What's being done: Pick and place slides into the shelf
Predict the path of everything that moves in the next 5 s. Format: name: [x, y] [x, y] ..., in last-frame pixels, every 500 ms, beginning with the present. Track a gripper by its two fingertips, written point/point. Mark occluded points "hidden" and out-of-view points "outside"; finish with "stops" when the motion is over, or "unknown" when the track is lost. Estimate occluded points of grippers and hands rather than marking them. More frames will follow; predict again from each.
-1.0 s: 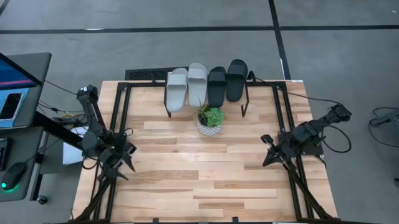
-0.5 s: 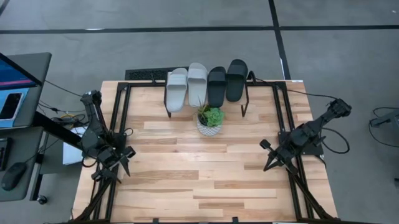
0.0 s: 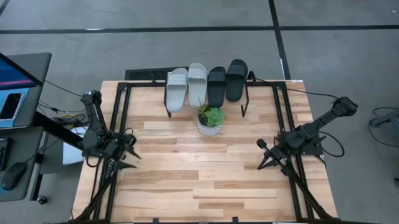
robot's left gripper: [141, 161]/[136, 169] [145, 147]/[143, 155] [148, 135]/[147, 143] [154, 137]/[152, 145] [154, 135]/[151, 143] [149, 134]/[146, 142] [145, 135]/[141, 142] [146, 133]/[143, 141] [153, 136]/[150, 143] stops
robot's right gripper: [258, 170]/[258, 170] [247, 149]/[247, 149] [244, 136]/[244, 136] [244, 135]/[244, 135] [243, 135]/[243, 135] [248, 131]/[248, 131] [254, 133]/[254, 133] [255, 137]/[255, 137] stops

